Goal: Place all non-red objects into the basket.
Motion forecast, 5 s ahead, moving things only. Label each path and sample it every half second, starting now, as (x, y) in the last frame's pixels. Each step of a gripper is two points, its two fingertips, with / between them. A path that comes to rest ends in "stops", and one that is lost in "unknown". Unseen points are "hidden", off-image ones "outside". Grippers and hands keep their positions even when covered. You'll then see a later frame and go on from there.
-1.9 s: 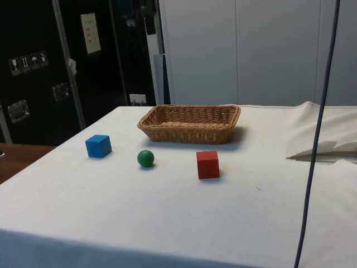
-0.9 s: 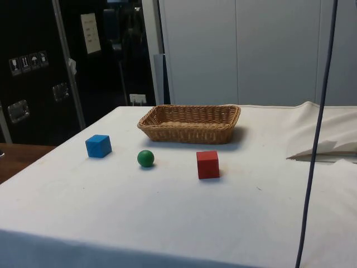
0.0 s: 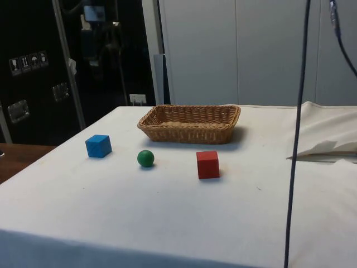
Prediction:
blue cube: (99, 146) (99, 146) (99, 146) (99, 146) (99, 146) (99, 146) (99, 146) (99, 146) (99, 146) (98, 138) (100, 124)
black two-finger gripper: (97, 78)/(116, 71) (87, 88)/(106, 81) (79, 100)/(98, 91) (79, 111)/(97, 103) (80, 124)/(98, 115) (81, 136)/(99, 126) (85, 144)/(102, 133) (87, 150)/(103, 137) (90, 151)/(101, 142) (90, 143)/(100, 135) (92, 129)/(102, 121)

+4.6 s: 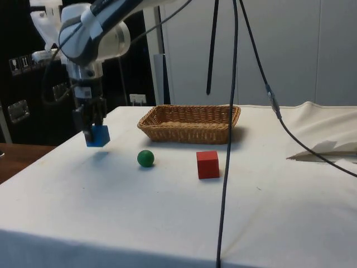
blue cube: (98, 136) (101, 121) (104, 106) (108, 94) (116, 88) (129, 85) (144, 86) (156, 90) (163, 92) (167, 98) (169, 107)
black two-finger gripper: (89, 141)/(99, 133) (93, 126)/(103, 118) (97, 110)/(107, 104) (101, 98)/(111, 92) (108, 91)/(118, 85) (122, 88)/(131, 82) (138, 90)/(145, 84) (151, 93)/(157, 87) (159, 96)/(165, 90) (163, 102)/(168, 96) (164, 112)/(170, 105)

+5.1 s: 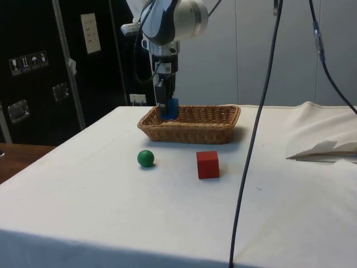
blue cube: (169, 109) (170, 115) (170, 122) stops
black two-finger gripper: (164, 114)/(170, 107) (165, 120)/(171, 112) (163, 119)/(172, 108) (161, 109)/(169, 99) (157, 110)/(167, 101) (154, 111)/(165, 102) (150, 118)/(163, 109) (147, 127)/(161, 117) (144, 134)/(158, 124) (141, 141)/(155, 131) (138, 148)/(153, 137)

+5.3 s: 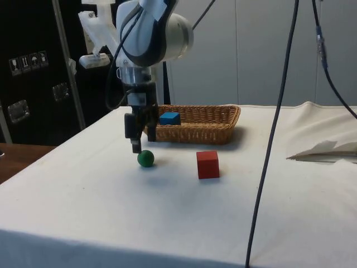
green ball: (146, 159) (146, 159) (146, 159) (145, 159) (144, 160) (143, 161) (143, 142) (147, 128) (157, 120) (169, 113) (180, 109)
black two-finger gripper: (137, 152)/(152, 141) (136, 161)/(151, 149) (134, 165)/(150, 152) (134, 165)/(149, 153) (136, 166)/(147, 156) (137, 167)/(145, 160) (137, 147)/(145, 141) (141, 133)/(149, 127) (152, 124)/(159, 118) (164, 117)/(170, 112) (175, 113)/(182, 107)

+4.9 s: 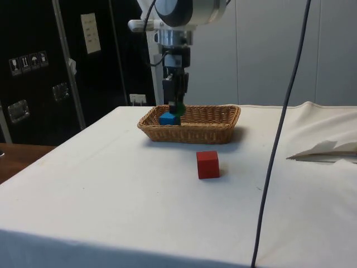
green ball: (178, 109) (187, 106) (196, 106) (201, 112) (203, 115) (205, 119) (209, 125) (212, 129) stops
black two-finger gripper: (173, 113)/(180, 108) (184, 110)/(189, 104) (192, 111)/(197, 104) (197, 116)/(203, 110) (199, 120)/(205, 114) (200, 121)/(206, 114) (199, 120)/(207, 111) (194, 118)/(204, 107) (184, 115)/(195, 106) (175, 114)/(186, 106) (169, 109)/(179, 101)

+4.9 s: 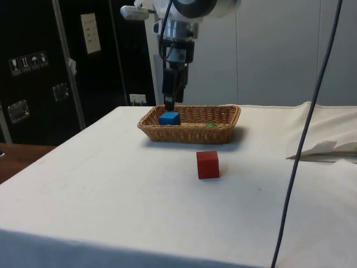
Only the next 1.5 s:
black two-finger gripper: (170, 110)/(179, 102) (169, 106)/(178, 97) (168, 104)/(177, 93) (167, 103)/(176, 91)

